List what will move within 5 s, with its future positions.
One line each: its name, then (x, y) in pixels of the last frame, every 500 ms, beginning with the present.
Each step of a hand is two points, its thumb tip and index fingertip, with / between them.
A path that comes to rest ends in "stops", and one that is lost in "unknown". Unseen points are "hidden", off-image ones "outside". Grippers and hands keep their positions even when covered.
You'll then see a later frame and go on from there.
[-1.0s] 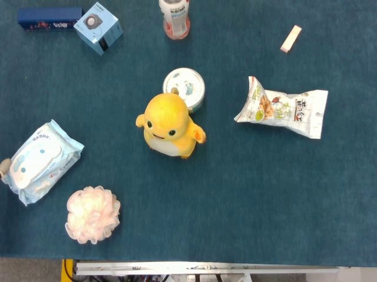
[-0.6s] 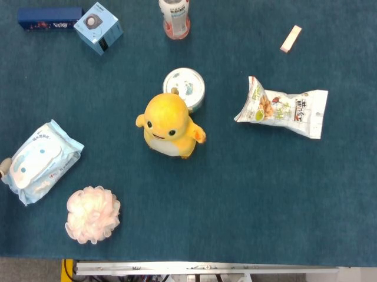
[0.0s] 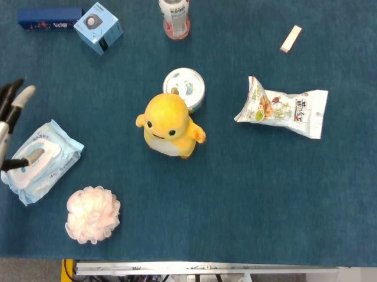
five-fingered robot hand: (42, 150)/(34, 88) (90, 134)/(94, 70) (146, 150)/(158, 83) (173, 150)/(187, 85) (188, 151)/(204, 89) (188, 150)/(204, 90) (192, 148)/(206, 86) (193, 149)/(207, 88) (193, 150)/(207, 87) (182, 143)/(192, 81) (134, 126)/(133, 59)

